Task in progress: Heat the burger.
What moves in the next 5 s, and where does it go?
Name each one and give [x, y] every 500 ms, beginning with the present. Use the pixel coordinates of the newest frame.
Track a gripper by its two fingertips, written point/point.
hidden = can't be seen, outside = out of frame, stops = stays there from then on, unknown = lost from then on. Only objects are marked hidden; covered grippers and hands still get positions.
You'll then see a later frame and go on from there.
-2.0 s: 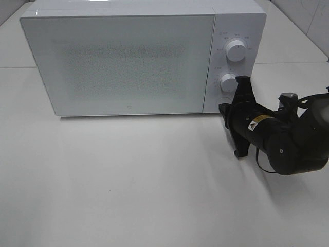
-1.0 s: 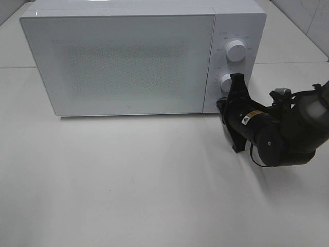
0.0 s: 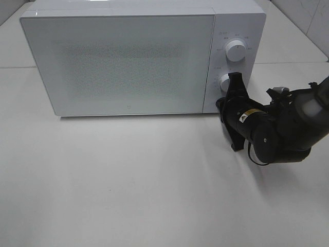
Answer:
white microwave door: [122, 66] [121, 70] [104, 99] [89, 109] [81, 115] stops
right gripper: [220, 100]/[218, 104] [220, 100]/[218, 104] [220, 100]/[218, 104] [221, 100]/[220, 104] [223, 101]/[222, 104] [226, 102]/[225, 107] [240, 108]/[239, 112] [238, 121]/[239, 128] [229, 138]/[233, 149] [234, 144]/[241, 152] [212, 137]/[218, 142]

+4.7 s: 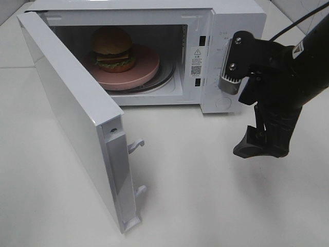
right gripper: [234, 151]/[242, 157] [193, 125]/[197, 128] [171, 118]/[175, 121] [153, 113]/[156, 116] [144, 111]/[147, 114] [138, 109]/[141, 112] [138, 107]/[141, 110] [136, 101]/[140, 104] [134, 96]/[138, 100] [132, 90]/[135, 97] [129, 84]/[130, 94]

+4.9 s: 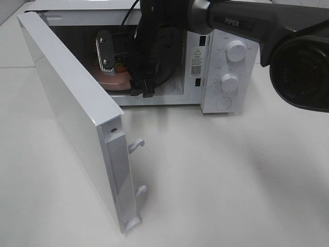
pink plate: [120, 67] [120, 67] [120, 67] [120, 67] [120, 67] [120, 67] [123, 69] [127, 72] [131, 73] [136, 76] [140, 81]
burger: [113, 50] [113, 50] [113, 50] [113, 50] [113, 50] [113, 50] [115, 51] [119, 54] [124, 56] [128, 59] [128, 64]
right gripper: [131, 85]/[132, 95] [125, 81]/[125, 93] [125, 85]/[126, 97] [123, 93]/[123, 106] [122, 96]/[122, 109] [122, 93]/[122, 103] [123, 91]/[123, 98] [126, 93]/[126, 98] [132, 94]/[132, 100] [139, 98]/[139, 103] [147, 103]/[147, 109]

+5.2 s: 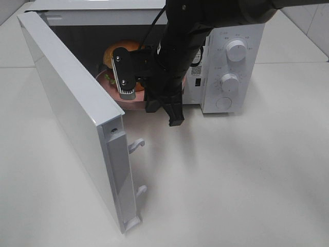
pink plate: [141, 84] [138, 79] [145, 87] [153, 86] [171, 87] [198, 92] [236, 98] [284, 99] [319, 93] [326, 86] hidden
burger: [127, 66] [126, 57] [132, 62] [141, 61] [159, 59] [184, 62] [223, 63] [273, 62] [306, 62] hidden hidden
right gripper: [150, 106]/[150, 111] [154, 101]/[154, 106] [165, 110]/[165, 116] [177, 110]/[177, 117] [200, 113]/[200, 120] [229, 123]/[229, 131] [260, 135]/[260, 145] [278, 141]/[279, 153] outside outside outside

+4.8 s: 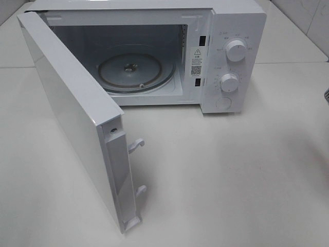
right gripper: outside [325, 157]/[328, 162] [322, 164]/[328, 171] [315, 173]/[321, 182] [312, 171]/[318, 181] [312, 153]/[317, 164] [313, 132]/[315, 154] outside outside outside outside

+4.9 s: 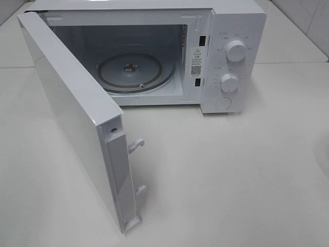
white microwave door: [81, 115] [81, 115] [81, 115] [81, 115] [81, 115] [81, 115] [81, 115] [81, 115] [81, 115] [83, 114] [89, 111]
left gripper: outside outside outside outside outside outside outside outside outside [15, 82]/[13, 109] [31, 82]/[30, 109]

